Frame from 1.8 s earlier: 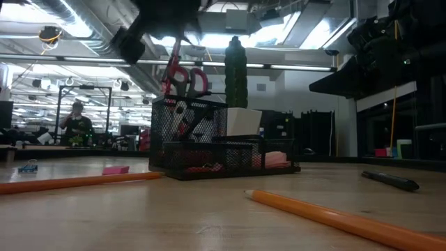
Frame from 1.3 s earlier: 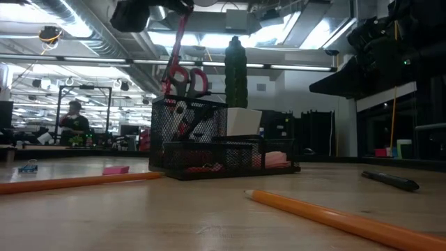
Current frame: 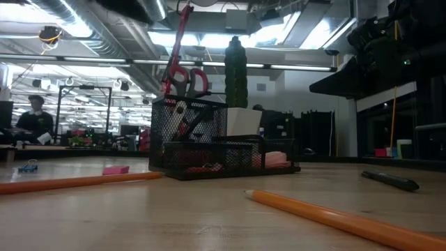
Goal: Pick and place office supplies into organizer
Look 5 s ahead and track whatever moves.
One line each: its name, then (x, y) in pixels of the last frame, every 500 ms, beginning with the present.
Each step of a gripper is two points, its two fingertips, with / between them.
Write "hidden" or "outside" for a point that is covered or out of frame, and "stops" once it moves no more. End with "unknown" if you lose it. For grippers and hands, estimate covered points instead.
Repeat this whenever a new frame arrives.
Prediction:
red and gray scissors: (180, 109) (180, 109) (180, 109) (180, 109) (180, 109) (197, 119) stops
robot's left gripper: (153, 23)/(154, 23) (160, 11)/(160, 10) (154, 45)/(154, 41) (164, 68)/(164, 60) (173, 81)/(173, 72) (178, 78)/(177, 68) (184, 49)/(180, 39) (165, 50)/(164, 49) (107, 54)/(107, 53) (65, 89)/(64, 85) (34, 115)/(32, 108)

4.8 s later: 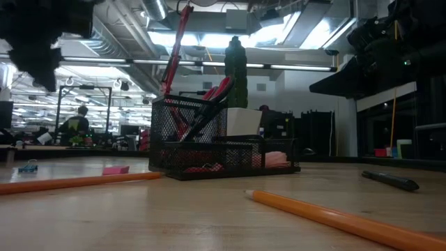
blue binder clip: (28, 167) (28, 167) (28, 167) (28, 167) (28, 167) hidden hidden (23, 162) (38, 137) (56, 120) (99, 82)
robot's left gripper: (52, 93)/(50, 87) (44, 122)/(39, 116) (38, 146)/(29, 143) (31, 159)/(21, 159) (34, 168)/(24, 169) (38, 172)/(29, 174) (33, 173)/(31, 174) (29, 166)/(29, 166) (53, 136)/(53, 136) (69, 122)/(69, 121) (115, 65)/(115, 65)

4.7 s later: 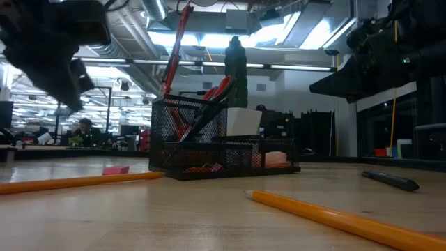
blue binder clip: (65, 110) (121, 63) (166, 84) (211, 105) (218, 114) (213, 119) (211, 121) (212, 120) (250, 173) (260, 186) (260, 186)
robot's left gripper: (79, 109)/(79, 109) (136, 57)/(136, 57) (199, 69)/(199, 69) (228, 100)/(228, 100) (226, 111)/(226, 111) (221, 115)/(221, 115) (222, 114)/(222, 114) (223, 110)/(223, 110) (224, 103)/(225, 105) (227, 60)/(226, 61) (193, 25)/(193, 25)
robot's right gripper: (311, 89)/(310, 89) (311, 89)/(310, 89) (311, 89)/(310, 90) (313, 98)/(313, 99) (314, 101)/(314, 101) (314, 101)/(314, 101) (314, 101)/(314, 101) (314, 101)/(314, 101) (314, 101)/(314, 101) (316, 92)/(315, 93) (320, 76)/(319, 77)

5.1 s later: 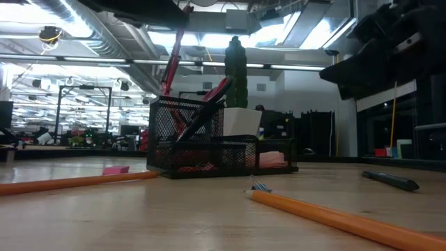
blue binder clip: (260, 186) (260, 186) (260, 186) (260, 186) (260, 186) (260, 186) (260, 186) (260, 186) hidden hidden (247, 189)
orange pencil: (350, 222) (350, 222) (350, 222) (350, 222) (350, 222) (350, 222) (350, 222) (350, 222) (350, 222) (348, 223) (332, 227)
robot's left gripper: (187, 23)/(187, 22) outside (102, 1)/(102, 1) (86, 1)/(86, 1) (73, 1)/(72, 1) (72, 8)/(71, 8) (71, 13)/(71, 13) stops
robot's right gripper: (323, 74)/(321, 75) (333, 44)/(331, 45) (309, 32)/(307, 35) (268, 80)/(257, 91) (271, 151)/(251, 158) (255, 166)/(242, 168) (258, 182)/(244, 184) (263, 187)/(253, 189) (261, 194)/(252, 195) (254, 195)/(246, 196) (249, 195)/(249, 195)

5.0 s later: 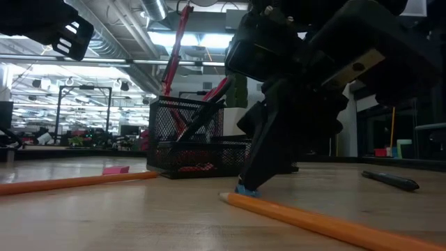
blue binder clip: (247, 189) (229, 157) (210, 124) (208, 117) (215, 128) (217, 137) (216, 149) (215, 161) (215, 166) stops
robot's left gripper: (72, 14)/(72, 14) (74, 15)/(74, 14) (83, 19)/(83, 18) (87, 21)/(87, 21) (88, 21)/(87, 21) (87, 21)/(87, 21) (88, 21)/(87, 21) (103, 28)/(103, 28) (101, 47)/(101, 47) (92, 58)/(91, 58) (93, 54)/(92, 54)
robot's right gripper: (249, 195)/(249, 195) (233, 127)/(233, 127) (208, 109)/(208, 109) (214, 121)/(214, 121) (217, 127)/(217, 127) (222, 134)/(222, 134) (215, 108)/(215, 109) (264, 79)/(264, 81) (317, 112)/(319, 114) (365, 126)/(369, 128) (382, 161)/(387, 161)

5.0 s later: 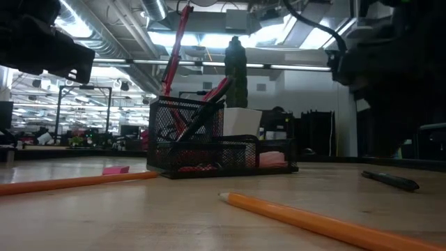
black pen: (390, 181) (390, 181) (387, 178) (387, 178) (387, 178) (371, 152) (346, 109) (301, 66) (229, 24) (201, 26) (169, 38)
robot's right gripper: (382, 161)/(387, 161) (383, 169)/(390, 170) (382, 184)/(389, 186) (382, 184)/(389, 186) (395, 193)/(401, 193) (395, 189)/(396, 189) (370, 134)/(370, 134) (299, 53)/(299, 54) (227, 28)/(228, 28) (204, 28)/(204, 29) (165, 45)/(166, 46)

